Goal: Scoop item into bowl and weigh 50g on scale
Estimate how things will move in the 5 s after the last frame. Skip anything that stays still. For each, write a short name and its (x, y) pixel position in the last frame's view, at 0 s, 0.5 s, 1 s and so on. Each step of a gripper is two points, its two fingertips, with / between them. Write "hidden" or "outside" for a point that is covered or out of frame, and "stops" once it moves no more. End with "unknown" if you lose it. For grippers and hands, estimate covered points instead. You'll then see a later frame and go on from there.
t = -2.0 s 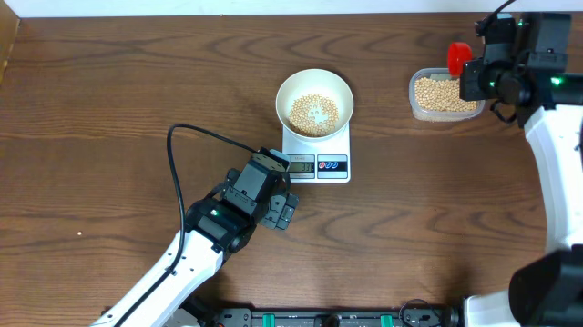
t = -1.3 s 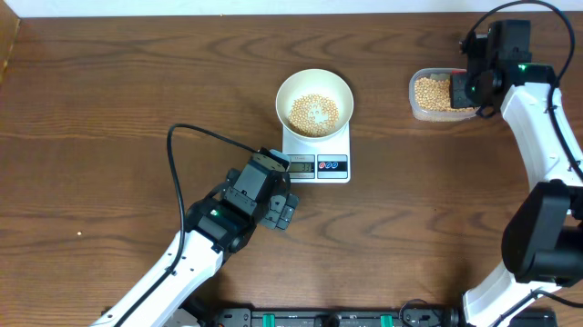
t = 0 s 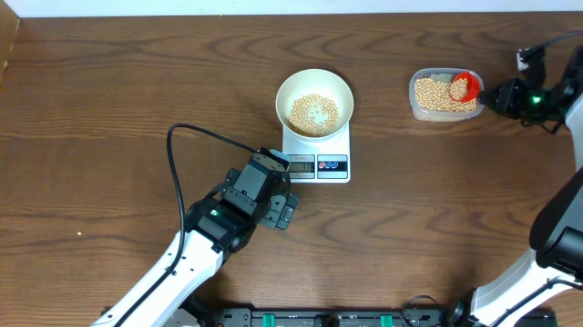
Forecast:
red measuring scoop: (468, 88) (457, 73) (410, 62) (365, 73) (338, 92) (330, 96) stops
robot's right gripper: (481, 95)/(481, 95) (482, 84)/(482, 84) (427, 70)/(427, 70) (376, 75)/(376, 75) (354, 96)/(354, 96) (342, 102)/(342, 102) stops

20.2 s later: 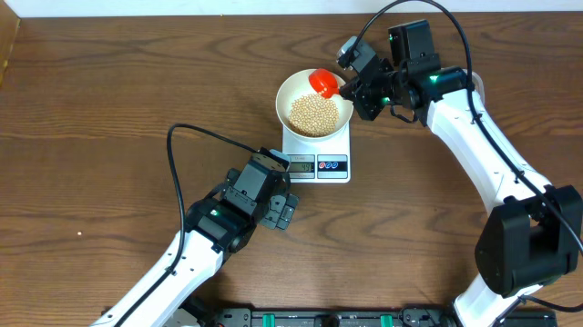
red measuring scoop: (326, 84) (325, 84) (324, 85) (322, 85) (321, 85) (321, 85) (323, 84) (343, 77) (384, 65) (425, 53) (448, 52)
robot's right gripper: (342, 92)/(342, 92) (342, 92)/(342, 92) (342, 93)/(342, 93) (341, 90)/(341, 90) (337, 93)/(337, 93) (337, 93)/(337, 93) (340, 93)/(340, 93) (345, 90)/(345, 90) (343, 83)/(343, 83) (393, 54)/(393, 54) (468, 65)/(468, 65)

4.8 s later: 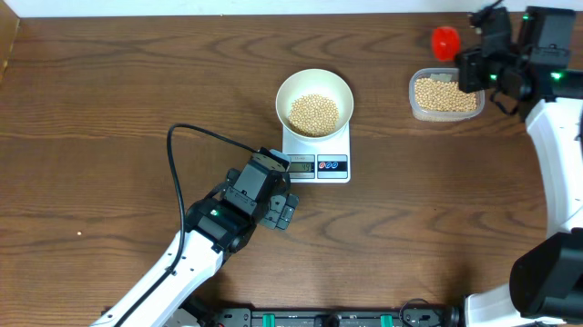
red measuring scoop: (449, 45) (447, 61) (445, 77) (442, 83) (439, 76) (436, 69) (387, 70) (346, 73) (332, 83) (324, 92) (320, 97)
robot's right gripper: (458, 59)/(458, 59) (458, 81)/(458, 81) (452, 89)/(452, 89) (447, 91)/(447, 91) (466, 87)/(466, 87) (451, 78)/(451, 78) (393, 80)/(393, 80) (368, 81)/(368, 81) (350, 90)/(350, 90) (342, 97)/(342, 97) (338, 102)/(338, 102)

